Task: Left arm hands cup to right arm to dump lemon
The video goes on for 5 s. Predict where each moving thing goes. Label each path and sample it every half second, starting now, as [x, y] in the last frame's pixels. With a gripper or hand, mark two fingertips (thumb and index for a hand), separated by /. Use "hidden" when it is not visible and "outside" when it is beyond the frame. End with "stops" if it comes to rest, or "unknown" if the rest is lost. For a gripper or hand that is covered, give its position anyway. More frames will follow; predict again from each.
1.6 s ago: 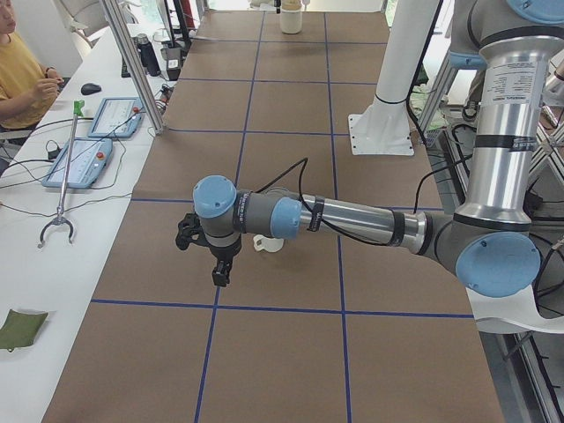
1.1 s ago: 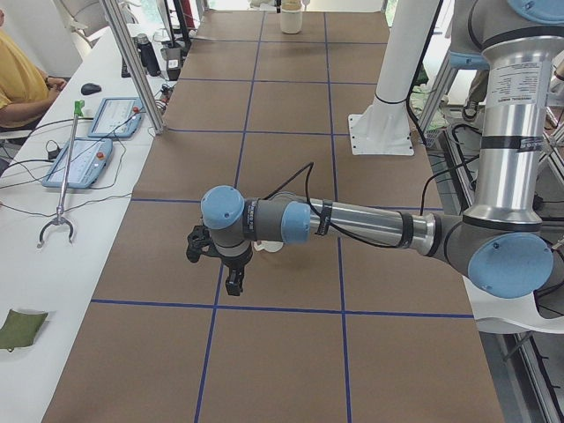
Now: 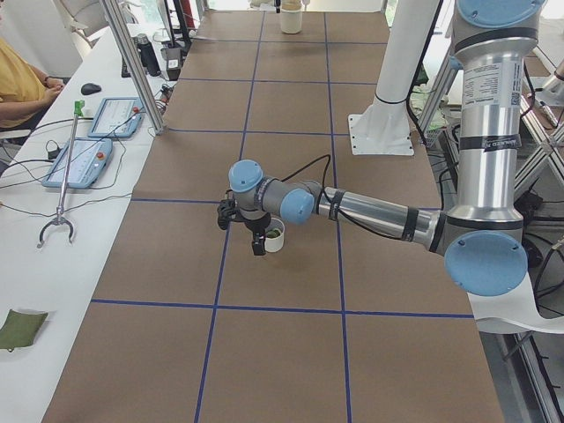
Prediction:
white mug: [271, 236] [271, 236] [271, 236] [270, 234] [268, 228] [260, 192] [254, 150] [251, 129] [250, 117] [252, 107] [261, 104]
hand (person's left) on the right: [57, 80]/[63, 84] [58, 80]/[65, 83] [56, 77]/[64, 80] [32, 48]/[33, 45] [11, 23]/[6, 15] [10, 21]/[4, 13] [9, 22]/[3, 14] [23, 39]/[21, 34] [44, 62]/[48, 61] [59, 80]/[67, 82] [57, 79]/[64, 83]
robot's left gripper: [262, 254]/[264, 229] [277, 251]/[277, 226] [271, 252]/[272, 228] [272, 252]/[273, 233] [270, 234]/[270, 232] [256, 193]/[256, 192] [257, 152]/[257, 151] [253, 122]/[252, 121] [249, 115]/[249, 114] [255, 106]/[255, 105] [265, 104]/[265, 103]
robot's right gripper: [279, 13]/[277, 6] [279, 13]/[277, 7] [279, 14]/[278, 8] [279, 16]/[277, 10] [278, 20]/[275, 15] [272, 33]/[269, 28] [261, 56]/[259, 52] [267, 88]/[261, 81] [281, 106]/[275, 96] [277, 105]/[272, 93] [275, 102]/[270, 91]

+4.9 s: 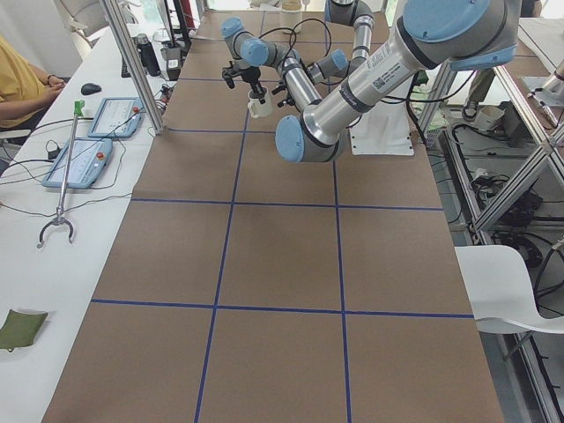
white mug: [260, 104] [264, 102] [268, 101] [270, 100] [271, 99] [272, 98] [273, 97] hidden hidden hidden hidden
hand (person's right) on the left: [58, 85]/[64, 85] [58, 87]/[64, 87] [57, 88]/[64, 88] [57, 87]/[63, 87] [57, 87]/[63, 86] [57, 87]/[63, 87] [57, 88]/[63, 88] [57, 88]/[63, 89] [56, 89]/[62, 90] [48, 100]/[53, 103] [31, 122]/[35, 127]
robot's left gripper: [264, 104]/[263, 103] [271, 101]/[270, 101] [273, 100]/[272, 99] [275, 100]/[274, 99] [277, 99]/[277, 98] [278, 98]/[277, 98] [274, 90]/[269, 78] [266, 87]/[259, 73] [263, 95]/[256, 81] [263, 99]/[256, 85] [263, 103]/[256, 89]
robot's right gripper: [275, 102]/[270, 91] [274, 102]/[269, 91] [274, 103]/[269, 91] [274, 103]/[269, 91] [274, 103]/[269, 91] [273, 103]/[269, 92] [273, 102]/[269, 92] [268, 81]/[265, 75] [266, 44]/[264, 42] [272, 16]/[272, 19] [279, 2]/[281, 11]

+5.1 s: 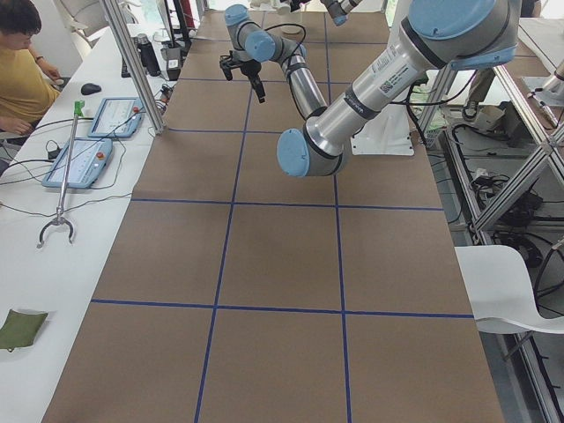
hand (person's right) on the left: [29, 124]/[33, 130] [30, 126]/[32, 133] [31, 128]/[31, 135] [32, 130]/[30, 137] [25, 129]/[25, 137] [19, 129]/[21, 136] [12, 129]/[16, 135] outside outside outside [46, 109]/[51, 110]
hand (person's left) on the right: [55, 75]/[60, 81] outside outside outside outside outside [32, 85]/[40, 88] [23, 91]/[31, 98] [23, 97]/[30, 104] [39, 100]/[44, 105] [48, 102]/[53, 106]
robot's left gripper: [263, 103]/[256, 89] [262, 103]/[256, 89] [262, 102]/[255, 88] [261, 102]/[255, 88] [261, 101]/[254, 87] [256, 100]/[250, 86] [253, 94]/[247, 80] [250, 94]/[244, 79] [244, 105]/[240, 89] [240, 117]/[238, 102] [240, 116]/[238, 101]
robot's right gripper: [279, 1]/[281, 10] outside/[283, 8] outside/[283, 8] outside/[284, 7] outside/[285, 4] outside/[288, 2] outside/[290, 1] outside outside/[271, 6] [246, 14]/[252, 25] [242, 56]/[245, 56]

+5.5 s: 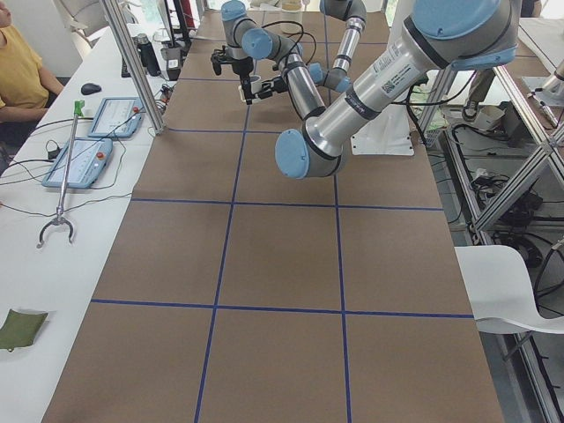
white mug: [251, 89] [258, 95] [264, 101] [267, 104] [268, 103] [267, 100] [263, 93] [261, 107] [260, 147] [259, 188] [266, 214]
robot's left gripper: [250, 105]/[247, 90] [264, 99]/[260, 85] [272, 102]/[269, 89] [274, 105]/[272, 95] [274, 105]/[272, 97] [273, 102]/[273, 101] [272, 98]/[272, 98] [257, 85]/[257, 84] [257, 125]/[257, 124] [257, 185]/[257, 184] [262, 227]/[263, 226]
robot's right gripper: [248, 94]/[251, 87] [259, 108]/[261, 98] [263, 109]/[265, 98] [264, 109]/[266, 97] [265, 108]/[266, 97] [265, 107]/[267, 96] [272, 112]/[273, 99] [272, 115]/[272, 102] [259, 95]/[259, 84] [253, 60]/[250, 51] [260, 30]/[258, 23]

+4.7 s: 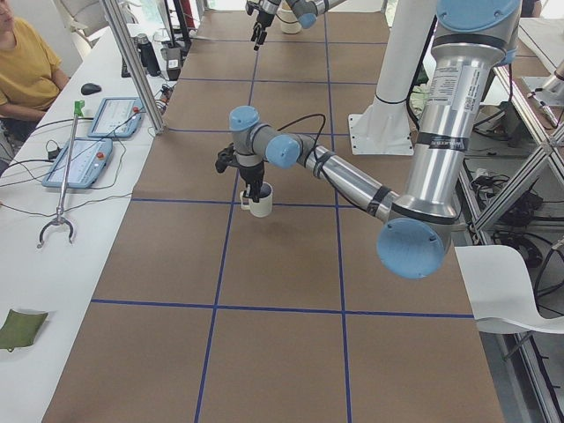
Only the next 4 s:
white mug: [259, 200] [269, 220] [278, 238] [278, 241] [279, 244] stops
robot's left gripper: [257, 202]/[257, 201] [267, 233]/[267, 232] [274, 243]/[274, 241] [264, 242]/[270, 225] [241, 273]/[250, 245] [235, 290]/[243, 260] [233, 288]/[240, 258] stops
robot's right gripper: [254, 48]/[252, 40] [263, 28]/[261, 21] [269, 27]/[267, 20] [272, 26]/[270, 19] [273, 14]/[273, 6] [275, 10]/[276, 2] stops

